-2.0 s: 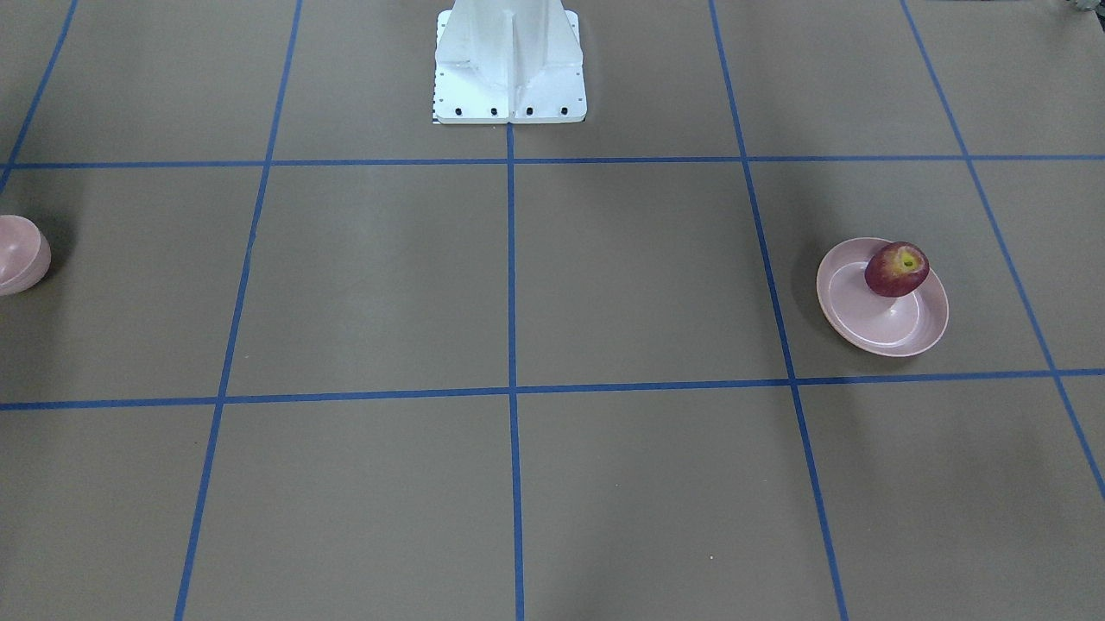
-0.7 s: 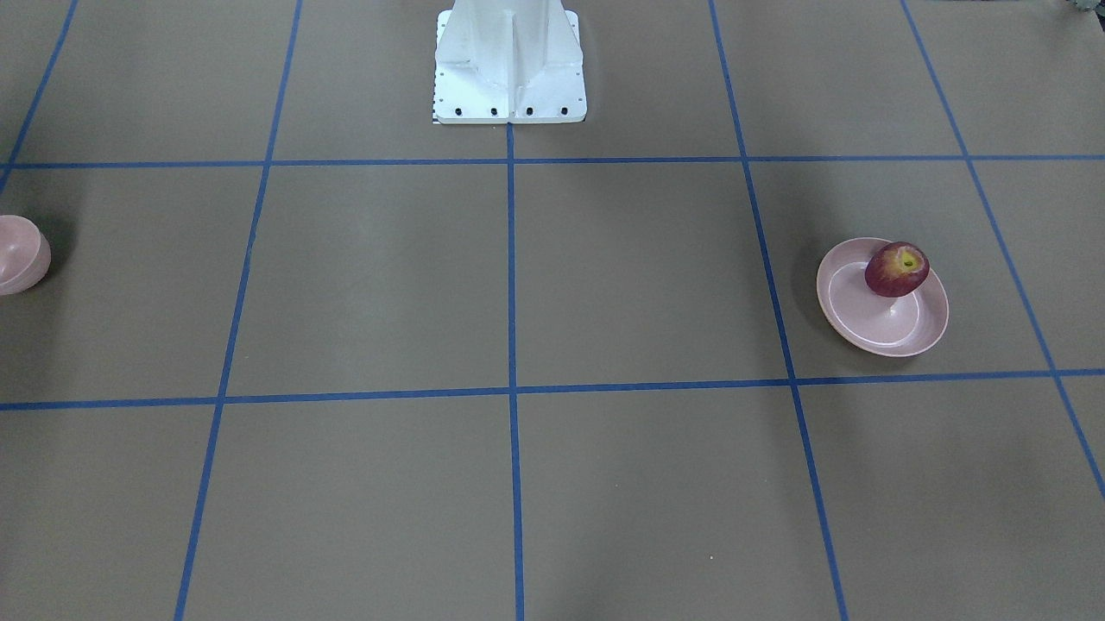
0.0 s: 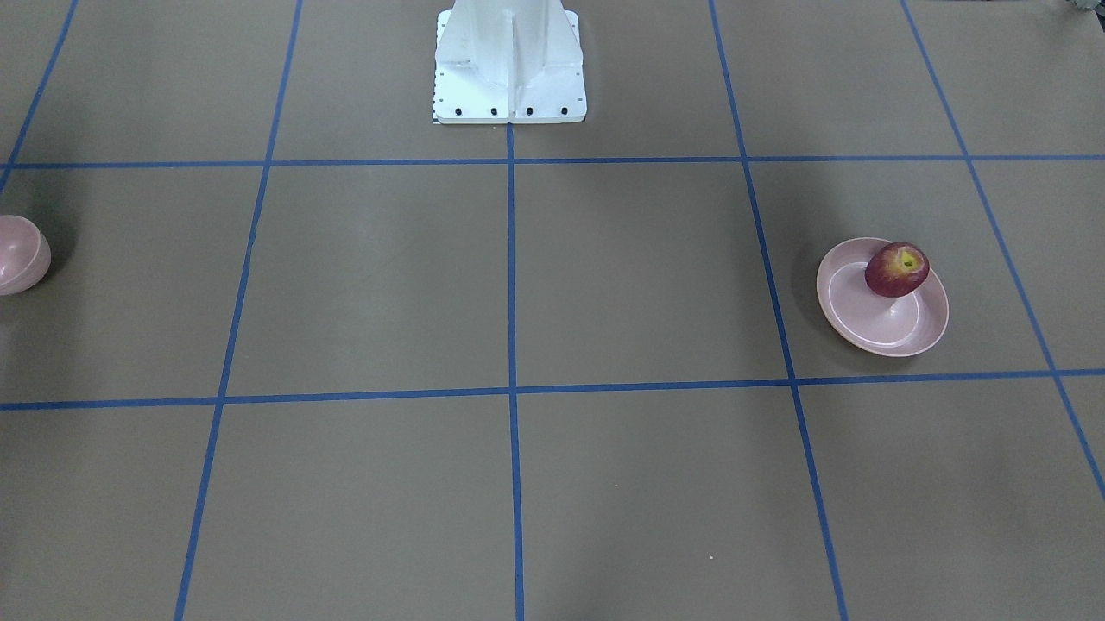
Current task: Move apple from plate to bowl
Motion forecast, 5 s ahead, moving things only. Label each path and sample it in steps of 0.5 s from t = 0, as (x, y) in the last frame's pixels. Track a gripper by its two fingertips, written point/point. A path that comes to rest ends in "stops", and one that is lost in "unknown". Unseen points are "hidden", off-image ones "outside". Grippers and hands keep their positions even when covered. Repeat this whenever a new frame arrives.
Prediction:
pink bowl: (7, 255) (7, 255) (7, 255) (8, 255) (12, 253) (16, 251) (32, 255) (58, 263) (98, 270) (171, 272) (211, 267)
robot's left gripper: outside outside outside outside outside outside outside (1084, 286)/(1021, 287) (995, 259)/(940, 264) (955, 258)/(902, 264) (938, 261)/(885, 267)
robot's right gripper: outside outside outside outside outside outside outside (12, 260)/(9, 261) (78, 272)/(75, 272) (147, 271)/(144, 271) (185, 267)/(183, 267)

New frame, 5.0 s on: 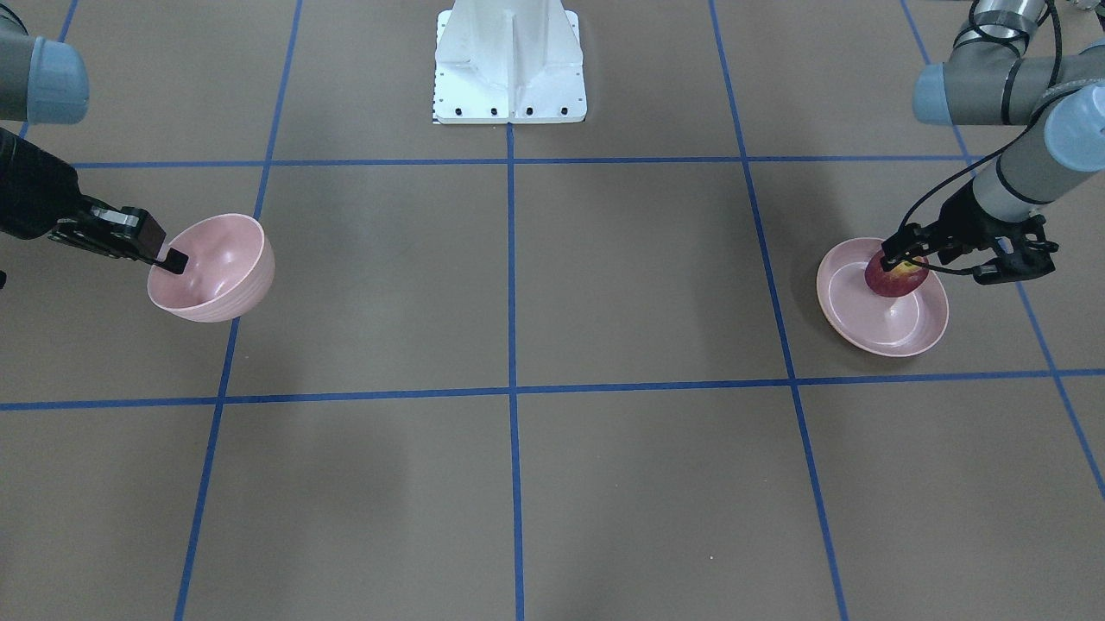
pink bowl: (211, 267) (241, 266) (272, 264) (311, 266) (401, 290) (491, 314) (507, 326) (511, 337) stops
red apple: (896, 269) (894, 270) (891, 270) (884, 270) (845, 267) (807, 263) (792, 260) (782, 257) (711, 269) (630, 283) (557, 303)
robot's left gripper: (938, 261)/(885, 267) (930, 272)/(877, 277) (913, 275)/(864, 279) (897, 277)/(853, 282) (861, 273)/(812, 281) (825, 264)/(772, 272) (810, 262)/(758, 271) (801, 261)/(749, 271) (772, 261)/(720, 272) (650, 275)/(598, 287) (560, 312)/(507, 323)
robot's right gripper: (185, 267)/(183, 267) (229, 266)/(227, 266) (262, 265)/(259, 265) (336, 259)/(334, 260) (405, 275)/(402, 275) (460, 312)/(457, 312) (473, 327)/(470, 327) (475, 333)/(471, 333) (488, 333)/(453, 334) (461, 346)/(398, 345) (365, 368)/(296, 365)

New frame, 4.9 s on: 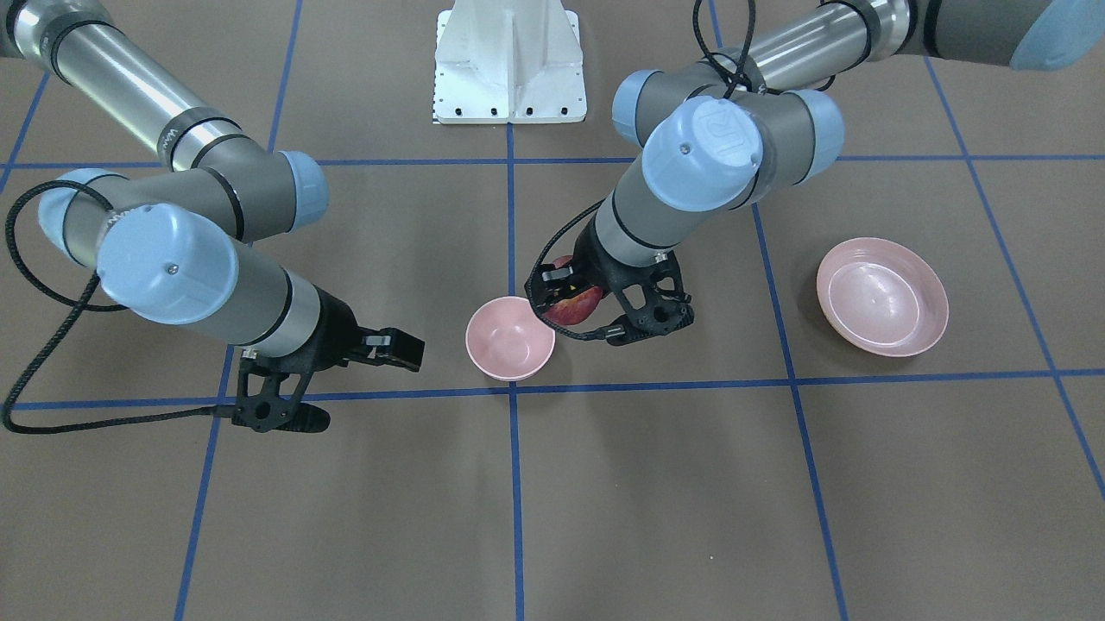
red apple: (572, 293) (522, 326) (511, 334) stops
robot's left gripper: (578, 302)/(524, 314) (545, 328)/(494, 338) (538, 328)/(488, 338) (536, 325)/(475, 335) (589, 326)/(524, 339) (800, 295)/(732, 301) (1050, 289)/(978, 286) outside outside outside outside
robot's right gripper: (395, 366)/(328, 363) (303, 375)/(232, 372) (273, 383)/(200, 379) (239, 381)/(163, 382) (192, 388)/(114, 393) (129, 408)/(48, 410) (19, 404)/outside outside outside outside outside

